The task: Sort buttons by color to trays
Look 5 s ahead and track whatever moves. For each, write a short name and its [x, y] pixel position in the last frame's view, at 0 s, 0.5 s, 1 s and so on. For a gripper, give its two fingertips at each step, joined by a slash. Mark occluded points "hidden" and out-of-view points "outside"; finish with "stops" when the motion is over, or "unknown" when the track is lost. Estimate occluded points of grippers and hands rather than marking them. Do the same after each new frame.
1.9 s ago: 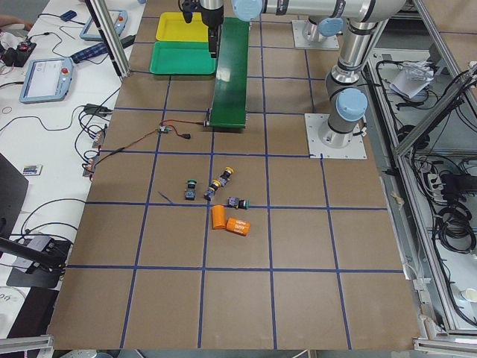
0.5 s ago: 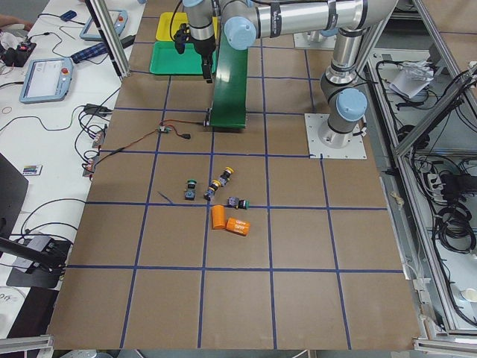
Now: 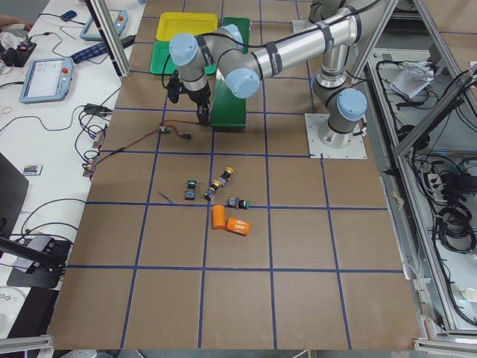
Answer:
yellow push button: [225, 176] [225, 176] [225, 176] [225, 176] [225, 176] [225, 168] [226, 156] [227, 138] [228, 117] [229, 106] [230, 105]
robot's left gripper: [208, 133]/[207, 113] [213, 169]/[209, 150] [221, 181]/[216, 162] [225, 189]/[218, 171] [228, 190]/[222, 173] [228, 184]/[224, 176] [225, 157]/[222, 149] [225, 119]/[221, 112] [230, 111]/[224, 106] [233, 113]/[227, 108] [232, 112]/[220, 102]

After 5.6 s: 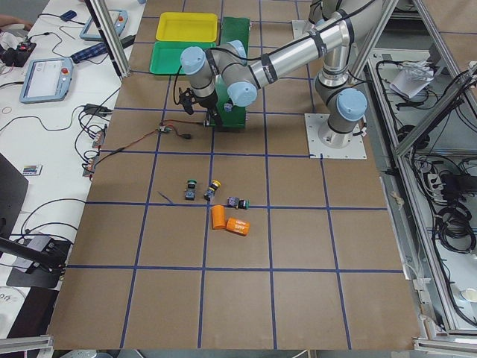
yellow push button: [230, 104] [231, 100] [231, 97] [231, 94] [231, 91] [231, 89] [232, 87] hidden hidden hidden hidden
plain orange cylinder: [218, 217] [218, 217] [218, 217] [218, 217] [217, 205] [215, 187] [214, 170] [219, 143] [228, 111] [230, 102] [229, 101]
robot's left gripper: [215, 133]/[210, 117] [202, 169]/[207, 150] [209, 204]/[220, 185] [213, 224]/[227, 206] [213, 227]/[228, 211] [217, 220]/[225, 212] [211, 189]/[220, 182] [215, 131]/[226, 127] [224, 109]/[234, 108] [226, 109]/[239, 108] [216, 106]/[236, 103]
robot's right gripper: outside outside outside outside outside [250, 4]/outside [254, 15]/[240, 7] [252, 22]/[237, 18] [249, 24]/[233, 21] [250, 27]/[234, 25] [250, 30]/[234, 28]

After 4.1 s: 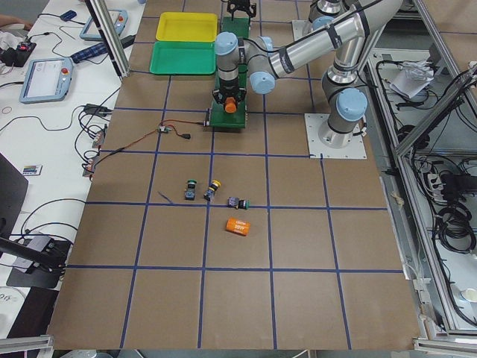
yellow push button: hidden hidden [233, 76] [233, 75] [233, 72] [233, 70] [233, 68] [234, 66] [234, 63] [234, 62] hidden
plain orange cylinder: [230, 104] [229, 102] [228, 101] [228, 99] [229, 96] [229, 94] [229, 92] [230, 90] [230, 87] [230, 85] hidden
green push button: [191, 189] [191, 189] [191, 189] [191, 189] [191, 189] [191, 189] [191, 189] [191, 189] [190, 182] [192, 158] [207, 134]
robot's left gripper: [225, 109]/[236, 108] [225, 108]/[240, 107] [213, 110]/[233, 106] [193, 135]/[214, 126] [177, 158]/[197, 148] [174, 177]/[193, 167] [178, 191]/[197, 180] [182, 195]/[199, 184] [186, 190]/[194, 185] [190, 151]/[198, 148] [214, 110]/[222, 109]
robot's right gripper: [249, 25]/[233, 22] [250, 28]/[235, 26] [249, 30]/[233, 29] [248, 32]/[232, 31] stops

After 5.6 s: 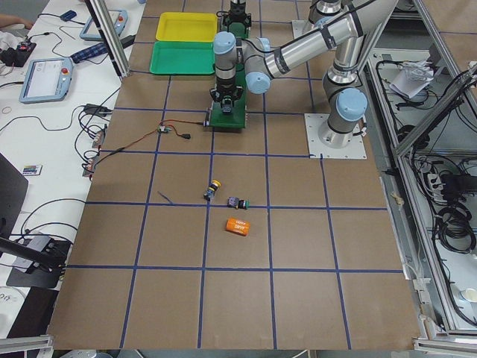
yellow push button: hidden hidden [235, 52] [235, 50] [235, 48] [235, 46] [235, 44] [236, 42] [236, 41] [236, 39] [236, 36]
plain orange cylinder: hidden hidden hidden hidden [231, 70] [231, 68] [232, 66] [232, 63] [232, 61] [232, 60] hidden
green push button: [227, 104] [227, 103] [227, 101] [228, 98] [228, 96] [228, 93] [229, 91] [229, 89] [229, 87] [230, 85] hidden
yellow push button: [212, 190] [212, 190] [212, 190] [212, 190] [211, 190] [211, 188] [210, 187] [211, 167] [213, 139] [217, 114] [227, 100]
robot's left gripper: [222, 108]/[235, 106] [217, 105]/[236, 102] [209, 138]/[229, 132] [201, 176]/[222, 169] [203, 189]/[223, 181] [204, 195]/[224, 188] [210, 194]/[219, 191] [207, 180]/[214, 177] [210, 134]/[217, 134] [221, 111]/[228, 111] [224, 107]/[234, 107]

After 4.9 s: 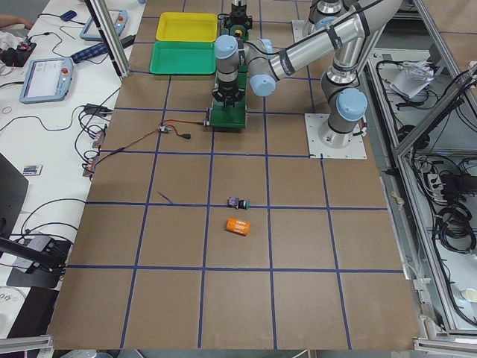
yellow push button: [236, 37] [236, 34] [231, 30] [216, 19] [206, 11] [204, 14] [200, 22] stops
plain orange cylinder: hidden hidden [233, 52] [233, 50] [233, 48] [233, 46] [233, 44] [234, 42] [234, 40] [234, 38] [234, 35]
green push button: hidden hidden hidden hidden [231, 72] [231, 69] [231, 67] [231, 65] [231, 62] hidden hidden
yellow push button: [227, 100] [227, 101] hidden hidden [228, 91] [229, 88] [229, 86] [229, 83] [229, 81] hidden hidden
green push button: [238, 203] [238, 203] [238, 203] [238, 203] [238, 203] [238, 203] [237, 202] [236, 199] [234, 196] [233, 178] [231, 148]
robot's left gripper: [226, 107]/[233, 107] [220, 105]/[238, 104] [216, 122]/[236, 117] [214, 159]/[232, 148] [217, 186]/[231, 170] [225, 199]/[233, 181] [232, 206]/[237, 187] [237, 208]/[241, 192] [235, 205]/[237, 195] [224, 177]/[226, 170] [215, 129]/[217, 122]
robot's right gripper: [245, 36]/[230, 36] [243, 36]/[232, 36] [237, 34]/[231, 33] [219, 22]/[213, 21] [210, 9]/[204, 8] [212, 8]/[204, 7] [218, 7]/[202, 6] [230, 12]/[215, 12] [242, 22]/[227, 22] [244, 30]/[229, 29] [245, 32]/[229, 31]

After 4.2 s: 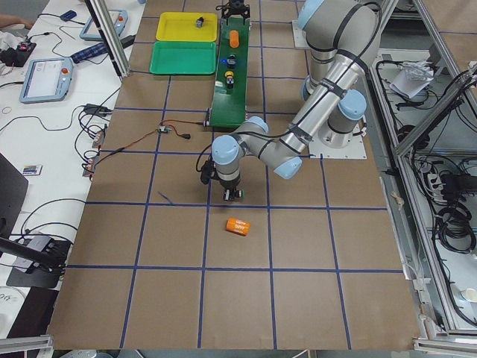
plain orange cylinder: [234, 39] [234, 37] [235, 34] [235, 32] [235, 30] [235, 29] [235, 27] [236, 26] [236, 24] hidden hidden
green push button: [231, 61] hidden hidden hidden hidden [233, 49] [233, 48] [233, 46] [233, 43] [234, 40] [234, 38]
yellow push button: [230, 80] hidden hidden hidden hidden hidden hidden [231, 62] [232, 60] [232, 57] [232, 55]
green push button: [233, 194] [232, 163] [230, 133] [229, 102] [229, 101] [229, 99] [229, 97] [230, 94] [230, 91] stops
orange cylinder with white print: [238, 226] [238, 226] [238, 226] [238, 226] [238, 226] [238, 226] [238, 226] [238, 226] [238, 226] [229, 195] [219, 155]
robot's left gripper: [230, 195]/[232, 186] [216, 154]/[218, 146] [220, 114]/[222, 107] [227, 107]/[228, 100] [225, 110]/[225, 94] [217, 151]/[219, 132] [224, 206]/[230, 185] [233, 232]/[239, 211] [235, 234]/[240, 216] [237, 222]/[240, 211] [208, 172]/[212, 162]

